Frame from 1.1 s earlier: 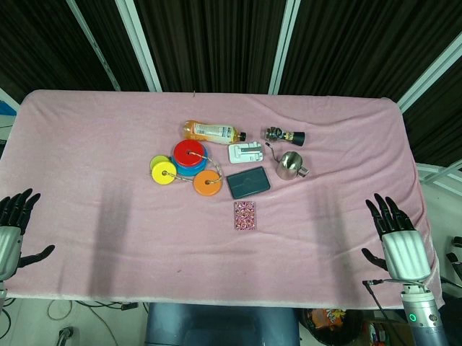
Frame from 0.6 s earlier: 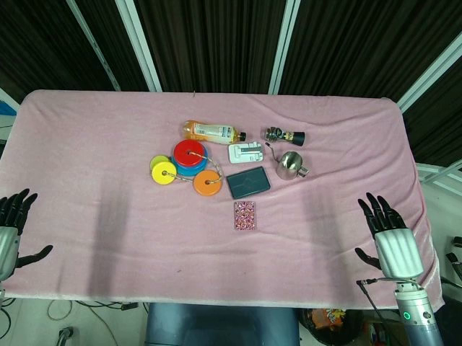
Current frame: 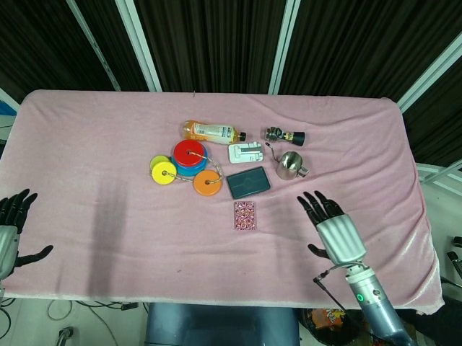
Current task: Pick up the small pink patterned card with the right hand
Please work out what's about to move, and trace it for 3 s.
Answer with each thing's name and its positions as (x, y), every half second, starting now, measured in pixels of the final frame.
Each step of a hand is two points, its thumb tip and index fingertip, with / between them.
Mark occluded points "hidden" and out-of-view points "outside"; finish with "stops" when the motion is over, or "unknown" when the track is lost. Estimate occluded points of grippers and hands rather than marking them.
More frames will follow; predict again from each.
small pink patterned card: (245, 216) (245, 216) (245, 216) (245, 216) (245, 217) (243, 217) (253, 228)
right robot hand: (309, 246)/(298, 197) (269, 242)/(252, 198) (252, 235)/(236, 193) (248, 234)/(233, 193) (249, 234)/(239, 197) (248, 234)/(237, 199) (258, 246)/(248, 210)

